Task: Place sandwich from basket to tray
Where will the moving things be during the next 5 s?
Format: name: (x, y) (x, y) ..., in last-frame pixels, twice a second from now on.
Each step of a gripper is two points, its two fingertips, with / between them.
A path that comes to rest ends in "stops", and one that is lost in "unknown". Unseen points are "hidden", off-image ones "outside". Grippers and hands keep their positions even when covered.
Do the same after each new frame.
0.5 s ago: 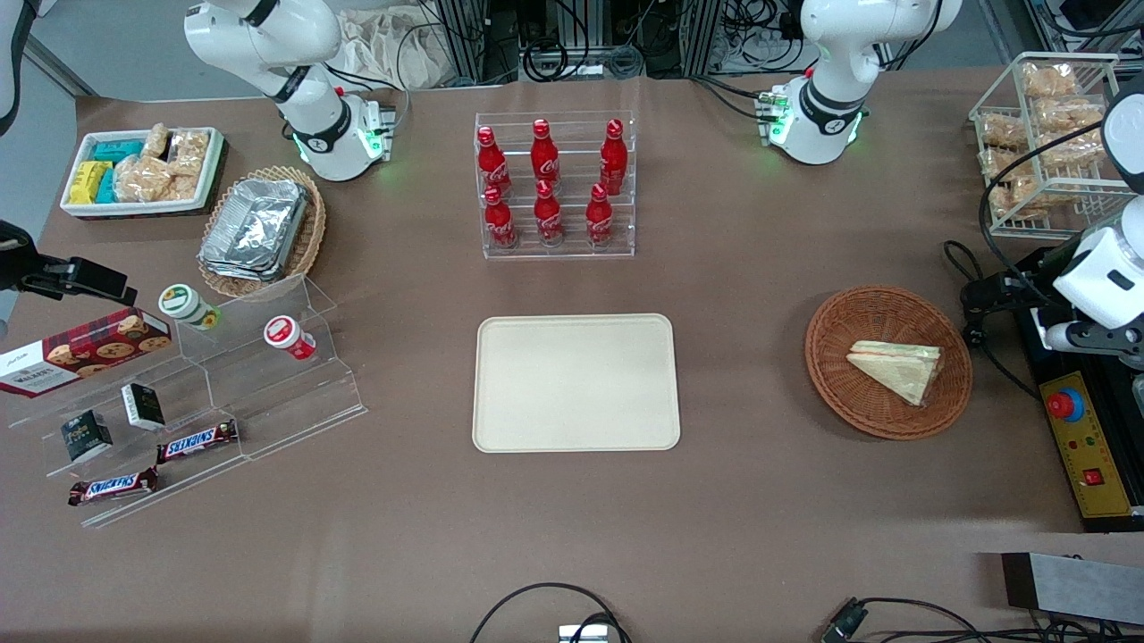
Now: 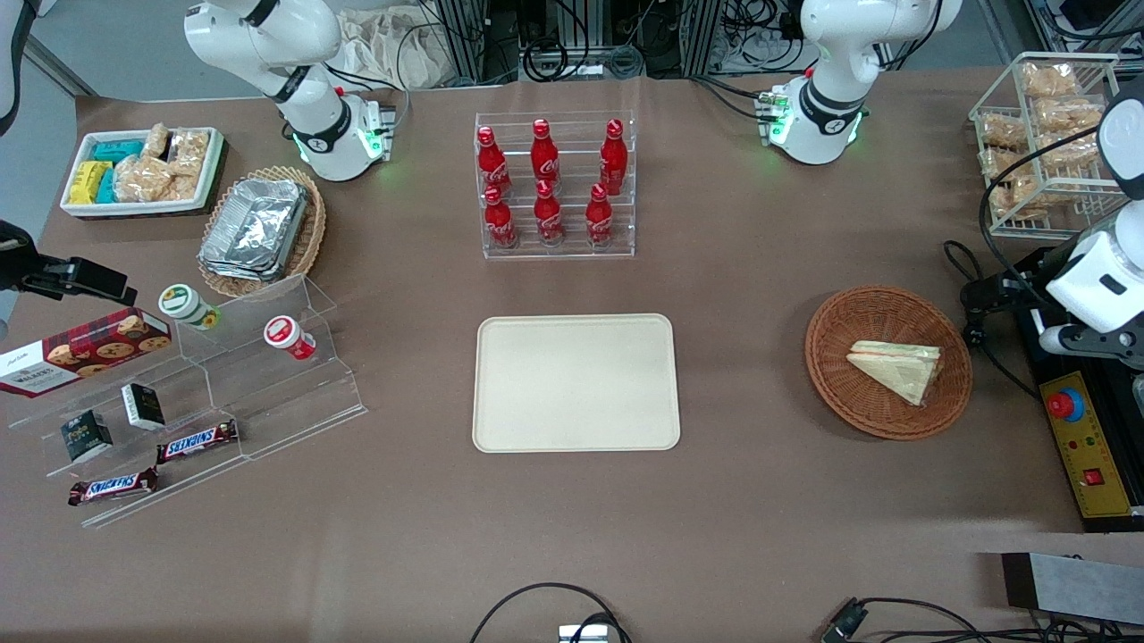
wrapped triangular sandwich: (899, 368) (899, 368) (899, 368) (899, 368) (899, 368) (892, 372) (894, 373) (807, 370) (721, 367) hidden hidden
gripper: (971, 315)/(1040, 319) (981, 338)/(1041, 327) (937, 362)/(979, 337) (913, 360)/(948, 330) (903, 369)/(934, 338) (886, 380)/(904, 359) (900, 376)/(908, 365) (893, 373)/(901, 367) (739, 347)/(749, 344) (637, 365)/(646, 364) (635, 368)/(652, 366)

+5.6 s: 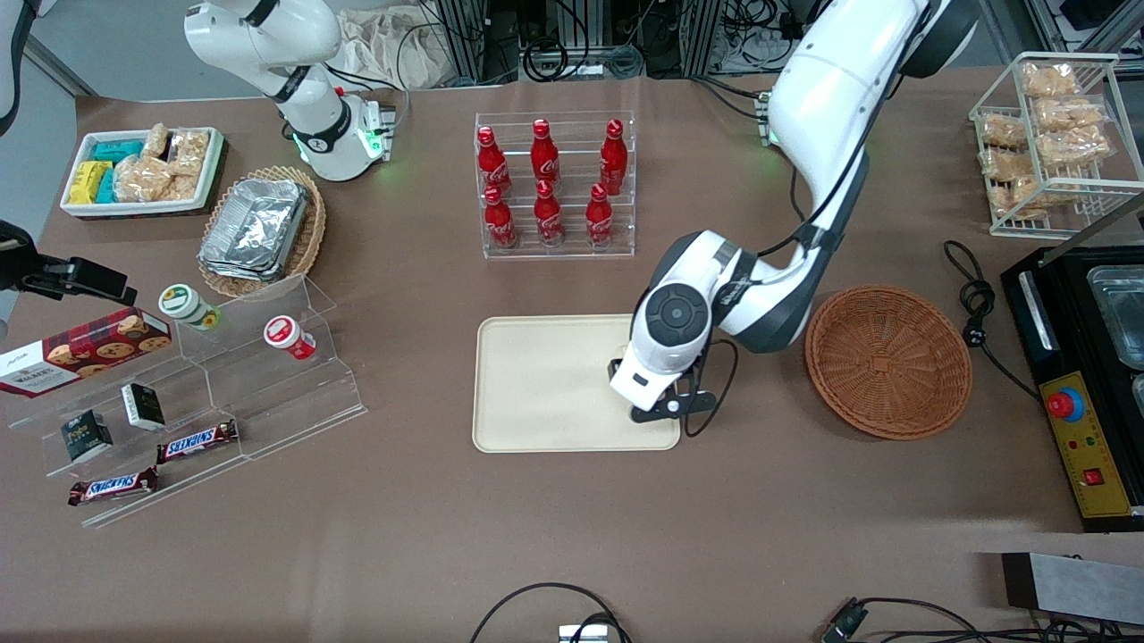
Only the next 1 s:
gripper: (628, 378)/(678, 369) (713, 363)/(770, 348) (839, 315)/(901, 315)

